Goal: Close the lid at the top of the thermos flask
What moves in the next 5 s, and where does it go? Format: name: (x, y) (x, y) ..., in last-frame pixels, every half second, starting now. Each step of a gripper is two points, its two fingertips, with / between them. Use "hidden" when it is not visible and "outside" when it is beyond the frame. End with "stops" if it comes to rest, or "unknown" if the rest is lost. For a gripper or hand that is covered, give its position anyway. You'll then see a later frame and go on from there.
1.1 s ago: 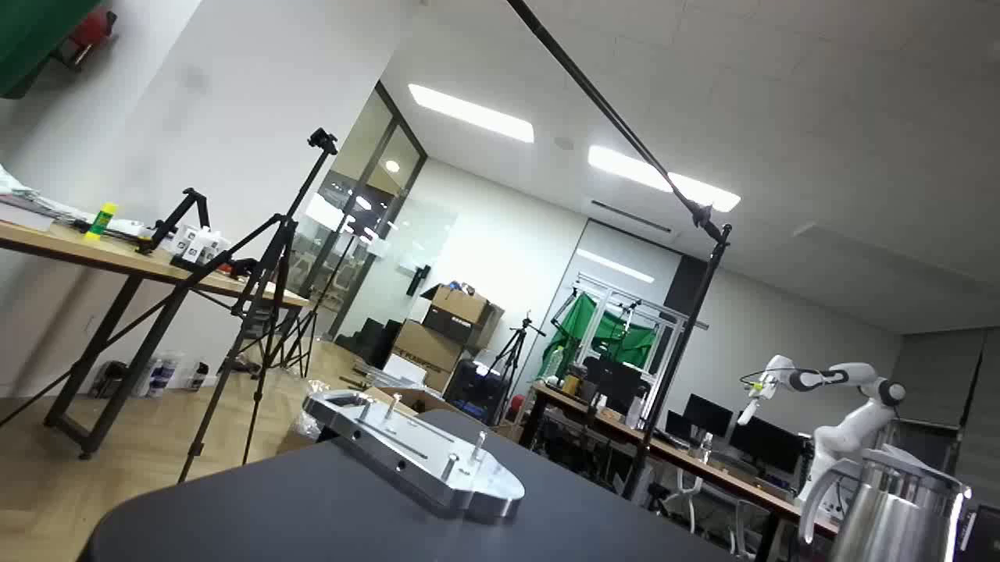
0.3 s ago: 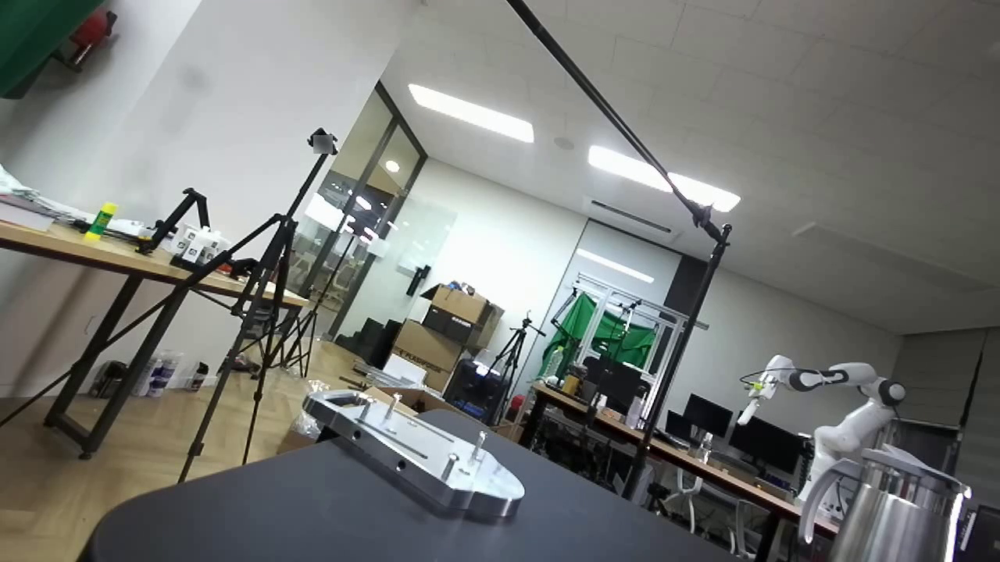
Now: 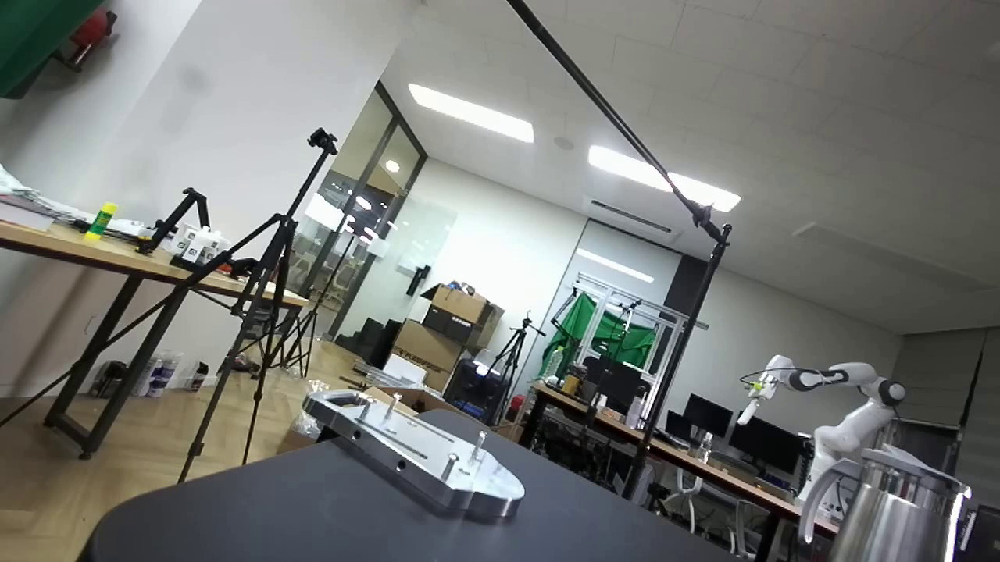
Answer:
gripper: outside outside outside outside outside (983, 408)/(982, 407) (922, 416)/(921, 415) (906, 434)/(905, 433) (899, 443)/(898, 442) (895, 451)/(894, 450) (896, 456)/(895, 456)

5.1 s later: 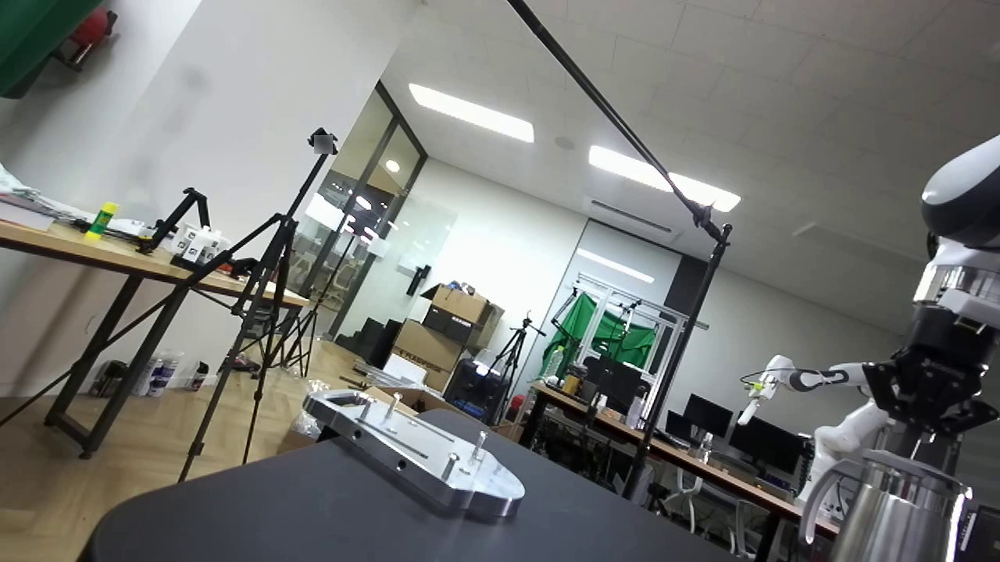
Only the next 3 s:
gripper: (897, 456)/(896, 456) (905, 463)/(905, 462) (913, 466)/(912, 465) (930, 461)/(930, 461) (973, 403)/(970, 402) outside outside

